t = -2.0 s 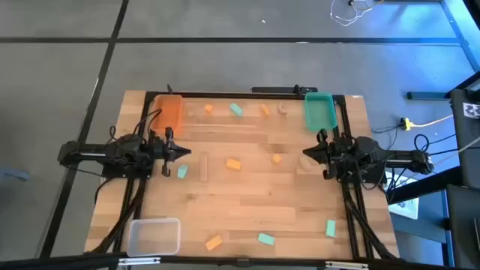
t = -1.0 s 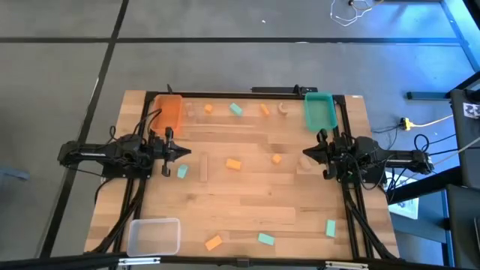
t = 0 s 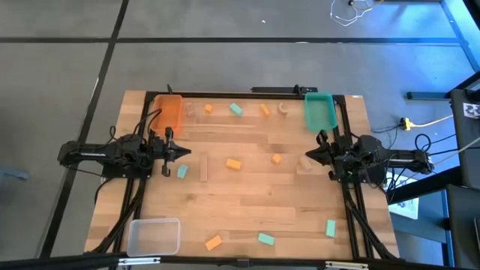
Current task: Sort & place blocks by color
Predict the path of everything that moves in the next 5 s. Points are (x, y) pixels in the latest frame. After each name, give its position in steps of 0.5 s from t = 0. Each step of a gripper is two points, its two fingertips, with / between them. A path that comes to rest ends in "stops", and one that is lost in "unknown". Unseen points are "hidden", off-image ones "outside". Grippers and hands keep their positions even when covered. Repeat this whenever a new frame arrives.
robot's left gripper: (191, 152)/(191, 152) (191, 152)/(191, 152) (191, 152)/(191, 152) (191, 152)/(191, 152) (191, 152)/(191, 152) (191, 150)/(191, 150) (188, 143)/(188, 143) (189, 137)/(189, 137) (190, 133)/(190, 133) stops
robot's right gripper: (306, 154)/(306, 154) (311, 148)/(311, 148) (315, 149)/(315, 149) (312, 153)/(312, 151) (307, 157)/(307, 157) (303, 155)/(306, 152) (305, 157)/(311, 153) (305, 159)/(310, 155) (304, 160)/(310, 154) (302, 164)/(309, 158) (302, 165)/(308, 159)

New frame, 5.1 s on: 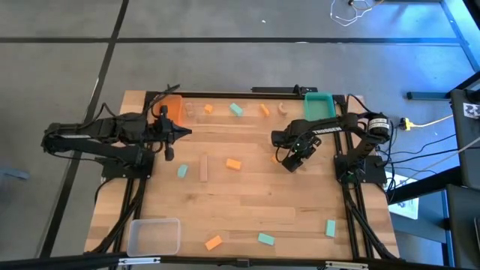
short wooden block: (305, 163) (305, 163) hidden hidden hidden hidden (317, 119) (317, 119) (317, 119) hidden hidden
robot's left gripper: (193, 131)/(193, 131) (195, 126)/(195, 126) (198, 128)/(198, 128) (199, 128)/(199, 128) (203, 127)/(203, 127) (204, 126)/(204, 126) (204, 126)/(204, 126) (204, 126)/(204, 126) (203, 127)/(203, 127) (198, 135)/(198, 135) (197, 135)/(197, 135)
robot's right gripper: (300, 165)/(307, 159) (297, 166)/(302, 161) (297, 162)/(300, 158) (306, 137)/(310, 133) (313, 116)/(319, 113) (314, 114)/(320, 112) (312, 118)/(319, 116) (303, 101)/(311, 99) (297, 106)/(302, 100) (293, 138)/(292, 130) (292, 138)/(291, 130)

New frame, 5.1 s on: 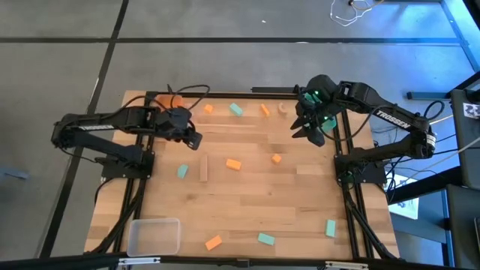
long wooden block: (203, 168) (203, 168) (203, 168) (203, 168) (203, 168) (203, 168) (203, 168) (205, 165) (207, 159) (209, 154) (222, 152)
robot's left gripper: (198, 136)/(198, 136) (196, 141)/(198, 141) (191, 148)/(202, 150) (197, 160)/(208, 162) (199, 167)/(210, 169) (199, 168)/(209, 169) (197, 170)/(207, 171) (199, 171)/(204, 172) (201, 165)/(206, 167) (207, 154)/(211, 158) (225, 154)/(227, 158)
robot's right gripper: (292, 138)/(291, 130) (292, 138)/(291, 130) (292, 138)/(291, 130) (292, 137)/(291, 130) (292, 137)/(291, 130) (292, 137)/(290, 129) (292, 137)/(290, 129) (292, 137)/(290, 129) (291, 137)/(290, 129) (289, 135)/(288, 127) (281, 127)/(280, 119)

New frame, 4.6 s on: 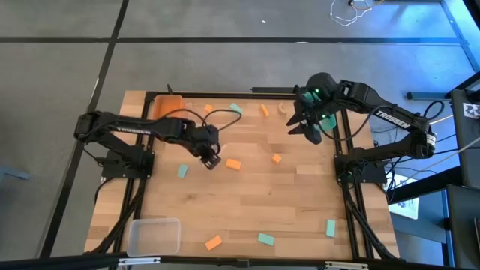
long wooden block: (209, 153) (225, 152) (235, 150) (237, 145) (237, 145) (238, 145) (239, 146) (239, 146) (241, 146) hidden hidden
robot's left gripper: (211, 154)/(214, 158) (227, 153)/(229, 157) (233, 152)/(233, 154) (236, 145)/(236, 148) (236, 147)/(236, 150) (236, 148)/(236, 151) (239, 147)/(238, 150) (239, 147)/(238, 150) (239, 147)/(239, 149) (240, 144)/(239, 146) (240, 124)/(241, 127)
robot's right gripper: (288, 134)/(286, 126) (280, 126)/(279, 118) (278, 127)/(277, 118) (261, 139)/(257, 129) (249, 143)/(245, 134) (249, 146)/(244, 136) (248, 147)/(244, 137) (247, 148)/(242, 139) (245, 148)/(243, 145) (245, 147)/(244, 144) (254, 132)/(254, 130)

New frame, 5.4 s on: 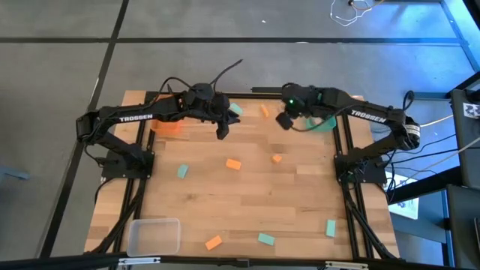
robot's left gripper: (239, 117)/(240, 120) (239, 116)/(240, 120) (239, 117)/(240, 120) (239, 117)/(240, 120) (232, 124)/(233, 127) (223, 145)/(223, 149) (225, 151)/(225, 155) (232, 149)/(232, 153) (231, 143)/(232, 148) (231, 142)/(232, 153) (232, 147)/(231, 159)
robot's right gripper: (289, 107)/(291, 105) (316, 107)/(319, 106) (317, 107)/(320, 106) (312, 110)/(319, 108) (290, 115)/(295, 111) (281, 137)/(283, 132) stops

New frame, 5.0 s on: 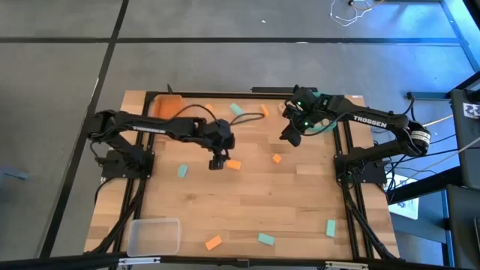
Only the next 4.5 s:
orange rectangular block: (233, 164) hidden hidden hidden hidden hidden hidden hidden (168, 110) (168, 115)
robot's left gripper: (232, 147)/(231, 159) (232, 155)/(230, 166) (235, 158)/(233, 169) (237, 159)/(236, 170) (237, 163)/(237, 168) (232, 143)/(233, 148) (197, 103)/(202, 107) (168, 100)/(173, 102) (166, 106)/(172, 107) (169, 114)/(174, 115)
robot's right gripper: (279, 139)/(282, 134) (278, 144)/(278, 139) (279, 150)/(276, 145) stops

